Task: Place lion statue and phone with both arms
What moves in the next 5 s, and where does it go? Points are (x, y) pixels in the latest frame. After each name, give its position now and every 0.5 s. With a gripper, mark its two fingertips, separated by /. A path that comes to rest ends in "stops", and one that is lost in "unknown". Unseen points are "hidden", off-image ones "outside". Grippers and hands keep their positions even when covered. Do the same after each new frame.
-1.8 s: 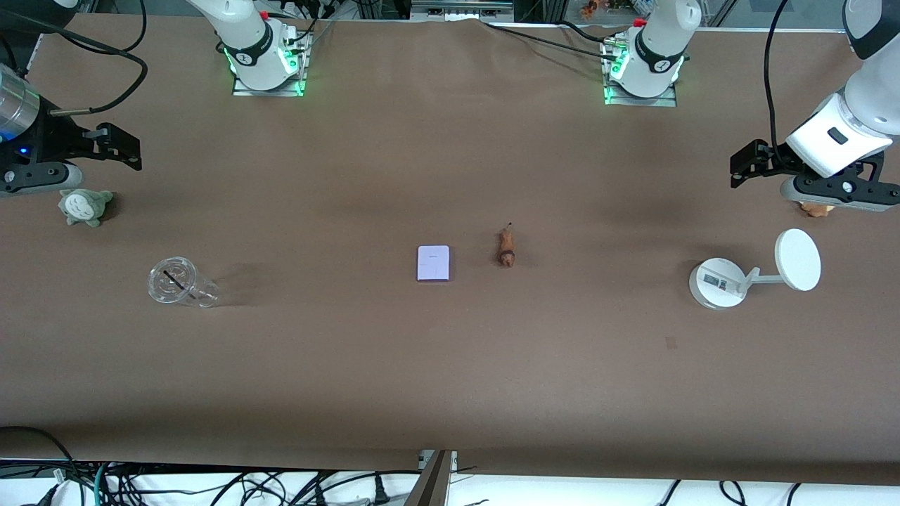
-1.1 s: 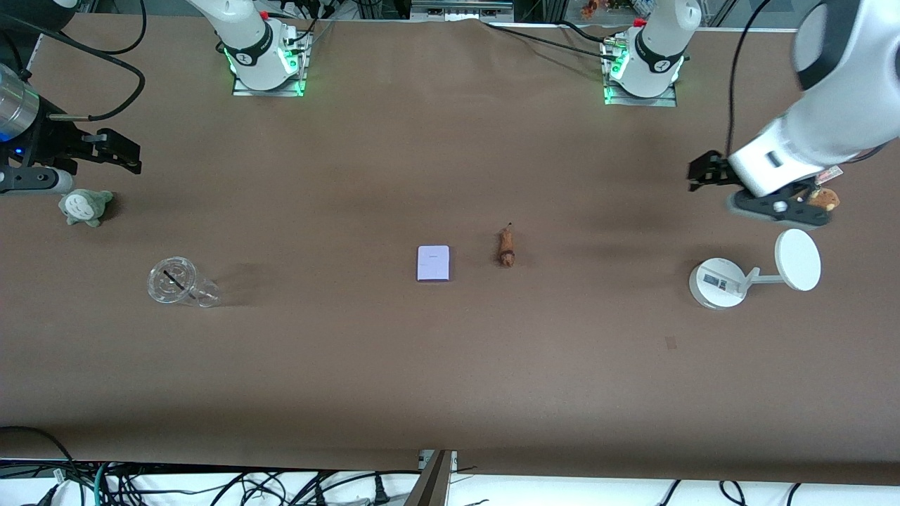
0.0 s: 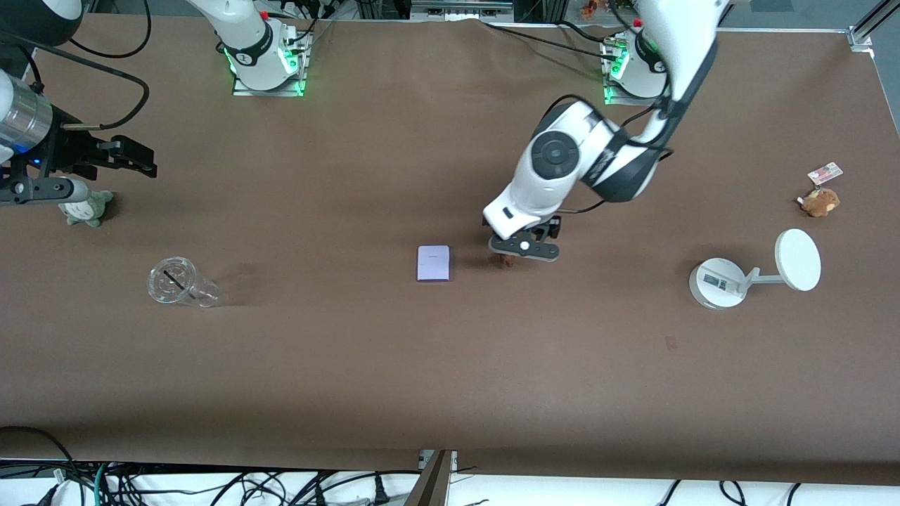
brown lion statue: (506, 247) hidden hidden hidden hidden hidden hidden hidden hidden hidden (668, 282)
robot's left gripper: (496, 229)/(536, 236) (485, 244)/(522, 249) (494, 252)/(514, 255) (522, 259)/(537, 260) (599, 271)/(616, 272) (664, 280)/(681, 282) (660, 290)/(675, 291) (660, 290)/(676, 290) (653, 290)/(691, 291) (674, 276)/(720, 279) (726, 250)/(784, 253)
robot's right gripper: (98, 174)/(152, 172) (100, 176)/(154, 174) (100, 176)/(154, 174) (100, 176)/(154, 174) (107, 177)/(161, 173) (187, 200)/(238, 200) (304, 239)/(349, 239) (367, 263)/(407, 261) (406, 272)/(443, 269) (417, 277)/(452, 272) (419, 278)/(450, 273)

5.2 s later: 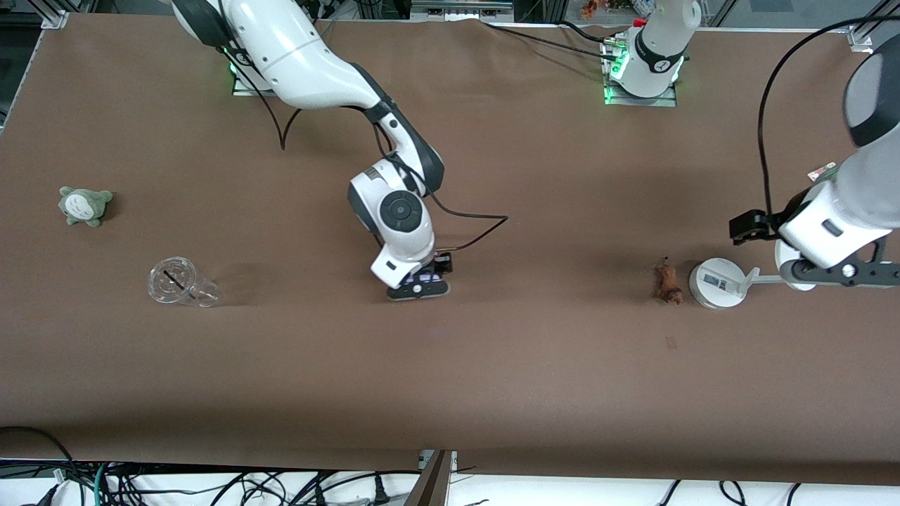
lavender folded phone: (433, 263) (334, 258) (250, 264) (248, 281) (255, 288) stops
robot's left gripper: (737, 238)/(797, 241) (763, 217)/(825, 217) (756, 208)/(814, 208) (753, 208)/(812, 207) (751, 207)/(809, 207) (750, 206)/(809, 206) (749, 205)/(807, 205) (740, 204)/(799, 205) stops
robot's right gripper: (406, 277)/(438, 274) (307, 269)/(346, 267) (228, 283)/(266, 278) (226, 298)/(260, 293) (236, 302)/(269, 297) (241, 302)/(273, 297) (237, 303)/(274, 298) (219, 284)/(260, 278) (150, 227)/(199, 221) (92, 197)/(147, 193) (101, 195)/(155, 192)

